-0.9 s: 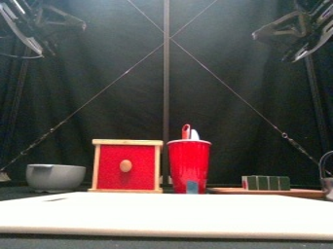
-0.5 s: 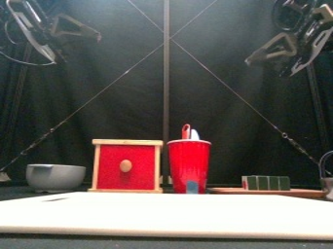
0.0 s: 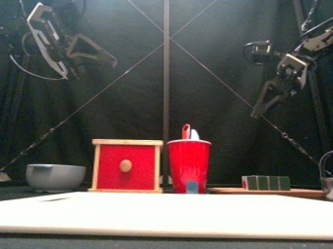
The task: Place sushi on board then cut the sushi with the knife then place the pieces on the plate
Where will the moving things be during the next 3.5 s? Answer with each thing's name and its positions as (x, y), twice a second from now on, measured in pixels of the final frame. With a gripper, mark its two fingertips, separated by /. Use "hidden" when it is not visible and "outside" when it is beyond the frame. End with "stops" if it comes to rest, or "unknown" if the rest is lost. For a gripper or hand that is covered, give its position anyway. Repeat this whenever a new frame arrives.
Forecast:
green toy sushi roll: (266, 183) (266, 183) (266, 183) (265, 183) (266, 183) (259, 167) (257, 148) (260, 144)
left gripper: (116, 62)/(113, 67) (122, 73)/(119, 77) (123, 75)/(120, 80) (123, 76)/(120, 80) (123, 76)/(120, 81) (122, 77)/(119, 82) stops
right gripper: (253, 115)/(255, 117) (258, 142)/(259, 142) (266, 168)/(260, 166) (270, 185)/(262, 181) (270, 189)/(265, 185) (261, 172)/(260, 169) (253, 149)/(260, 147) (252, 145)/(265, 143)

